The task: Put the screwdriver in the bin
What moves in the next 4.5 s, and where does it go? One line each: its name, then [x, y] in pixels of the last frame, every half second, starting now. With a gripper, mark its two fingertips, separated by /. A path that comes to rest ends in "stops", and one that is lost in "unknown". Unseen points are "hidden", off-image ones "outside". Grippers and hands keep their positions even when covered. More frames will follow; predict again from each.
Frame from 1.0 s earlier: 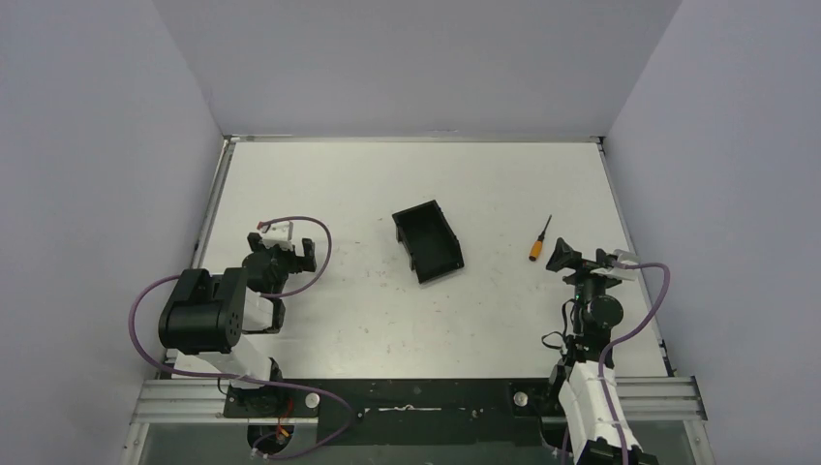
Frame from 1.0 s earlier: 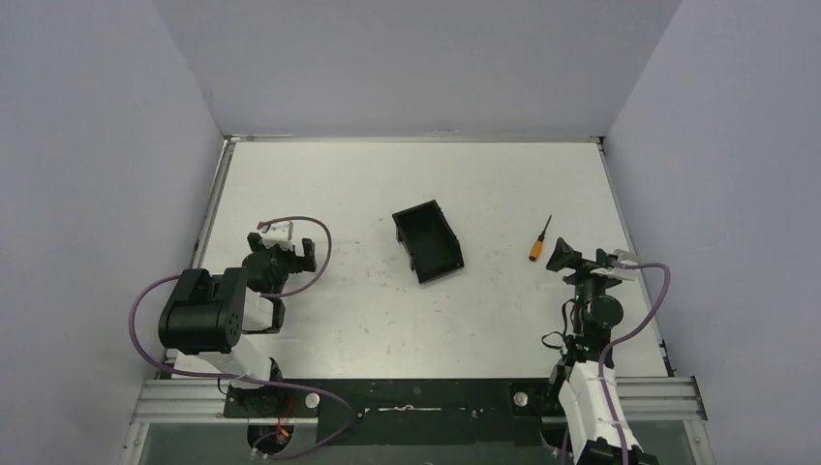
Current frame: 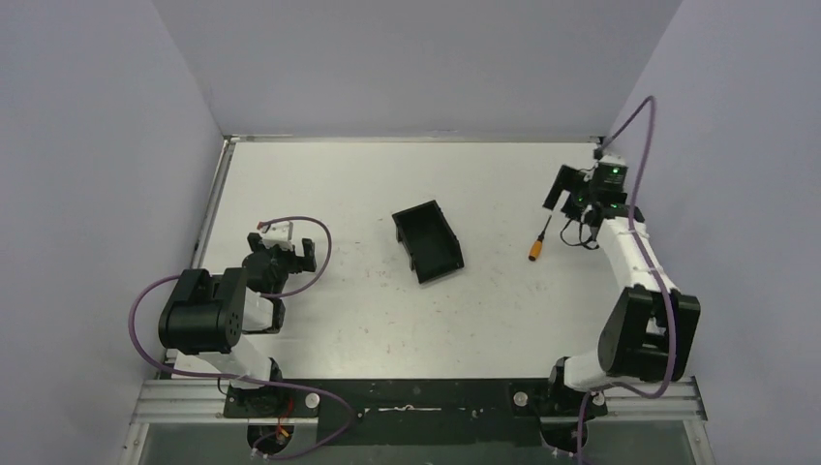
orange-handled screwdriver: [540, 240] [540, 240] hidden hidden hidden hidden [434, 250] stops
right gripper: [546, 207]/[588, 220] [525, 245]/[556, 251] [512, 228]/[529, 231] [486, 219]/[493, 219] [429, 228]/[437, 225] [421, 239]/[432, 234] [418, 238]/[452, 224] [462, 221]/[510, 211] [518, 247]/[576, 256] [523, 266]/[580, 280]

